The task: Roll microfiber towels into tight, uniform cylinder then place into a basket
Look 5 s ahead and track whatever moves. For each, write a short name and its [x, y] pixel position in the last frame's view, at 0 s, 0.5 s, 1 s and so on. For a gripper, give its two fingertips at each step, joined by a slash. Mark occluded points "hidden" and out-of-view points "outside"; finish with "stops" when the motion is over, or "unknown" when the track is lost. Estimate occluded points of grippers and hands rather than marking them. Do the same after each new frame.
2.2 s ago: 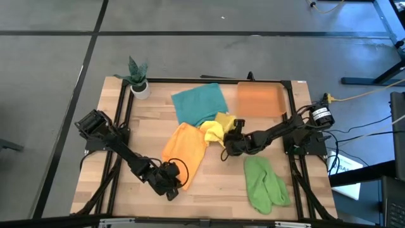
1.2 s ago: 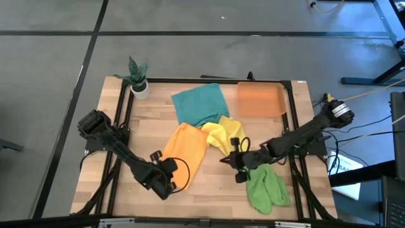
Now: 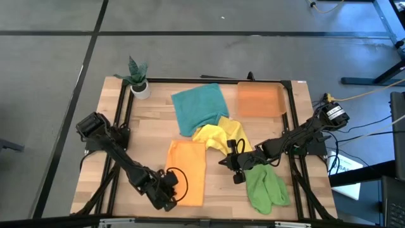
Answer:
orange microfiber towel: [186, 173] [186, 173] [186, 173] [186, 173] [186, 173] [186, 173] [186, 173] [186, 173] [186, 173] [182, 177] [180, 179]
robot's left gripper: [175, 191]/[176, 194] [172, 184]/[173, 187] [167, 179]/[169, 182] [171, 180]/[171, 182] [168, 179]/[168, 182] [168, 179]/[168, 182] [168, 179]/[168, 182] [168, 180]/[168, 183] [165, 185]/[165, 186] [161, 193]/[161, 193] [161, 194]/[161, 194]
robot's right gripper: [219, 164]/[219, 164] [219, 164]/[219, 164] [220, 166]/[220, 166] [220, 168]/[220, 168] [221, 169]/[221, 168] [221, 169]/[221, 168] [221, 169]/[221, 168] [221, 169]/[221, 168] [221, 169]/[221, 168] [221, 169]/[221, 168] [211, 173]/[211, 173]

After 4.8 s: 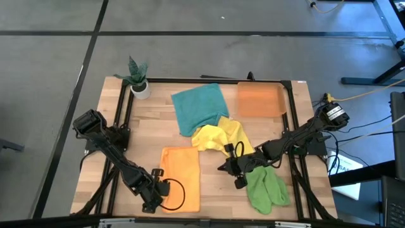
robot's left gripper: [161, 195]/[161, 195] [162, 193]/[162, 193] [161, 194]/[161, 194] [158, 201]/[158, 201] [161, 204]/[161, 204] [158, 205]/[158, 207] [154, 210]/[154, 212] [166, 200]/[165, 203] [167, 165]/[168, 167] [165, 157]/[166, 159] [165, 159]/[166, 161]
robot's right gripper: [217, 171]/[217, 170] [198, 172]/[198, 172] [192, 162]/[192, 162] [191, 154]/[191, 154] stops

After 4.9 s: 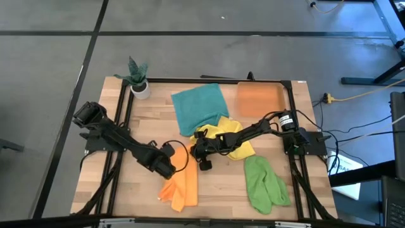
robot's left gripper: [165, 159]/[166, 160] [165, 159]/[166, 161] [163, 158]/[163, 158] [157, 152]/[157, 152] [156, 151]/[156, 151] [154, 148]/[155, 151] [160, 169]/[161, 172] [158, 188]/[158, 192] [165, 191]/[165, 194] [162, 192]/[162, 196] [152, 196]/[151, 200]
robot's right gripper: [191, 154]/[191, 153] [190, 154]/[190, 153] [190, 153]/[190, 153] [185, 157]/[185, 157] [185, 160]/[185, 159] [186, 160]/[186, 160] [201, 171]/[200, 171] [202, 184]/[202, 184] [200, 186]/[197, 183] [199, 188]/[196, 184] [196, 190]/[193, 186]

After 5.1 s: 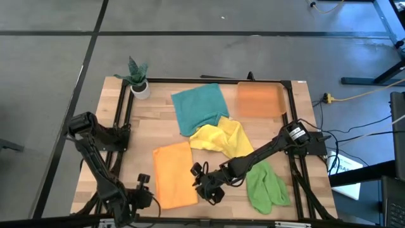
robot's left gripper: [154, 195]/[153, 199] [155, 194]/[154, 198] [155, 194]/[155, 197] [155, 194]/[155, 198] [156, 196]/[155, 199] [159, 195]/[158, 198] [158, 196]/[157, 200] [161, 194]/[160, 197] [163, 197]/[161, 201] [162, 200]/[161, 200] [160, 200]/[160, 200]
robot's right gripper: [196, 190]/[193, 187] [200, 195]/[197, 192] [200, 202]/[197, 199] [198, 200]/[195, 198] [195, 195]/[194, 195] [194, 195]/[194, 195] [194, 195]/[194, 195] [194, 193]/[194, 193] stops

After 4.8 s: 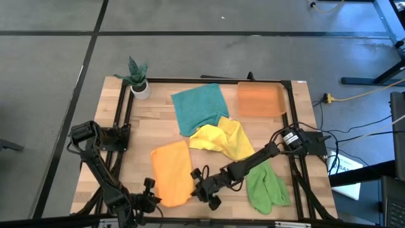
orange microfiber towel: [172, 174] [170, 173] [170, 170] [170, 168] stops
robot's left gripper: [161, 200]/[161, 200] [156, 197]/[156, 197] [151, 191]/[151, 191] [150, 186]/[150, 186] [150, 186]/[150, 186] [149, 184]/[149, 184] [150, 183]/[150, 183] [150, 184]/[150, 184] [147, 181]/[148, 183] [151, 181]/[152, 184] [156, 180]/[157, 184]
robot's right gripper: [192, 195]/[192, 195] [189, 193]/[189, 193] [186, 181]/[186, 181] [188, 178]/[188, 178] [188, 172]/[188, 172] stops

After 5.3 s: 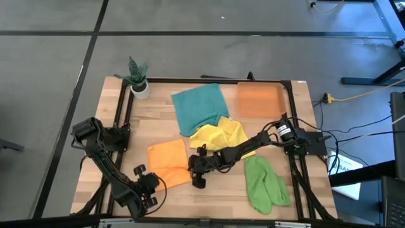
robot's right gripper: [189, 170]/[189, 170] [189, 173]/[189, 171] [187, 171]/[187, 167] [191, 187]/[190, 183] [190, 185]/[188, 181] [189, 181]/[187, 177] [189, 177]/[187, 174] stops

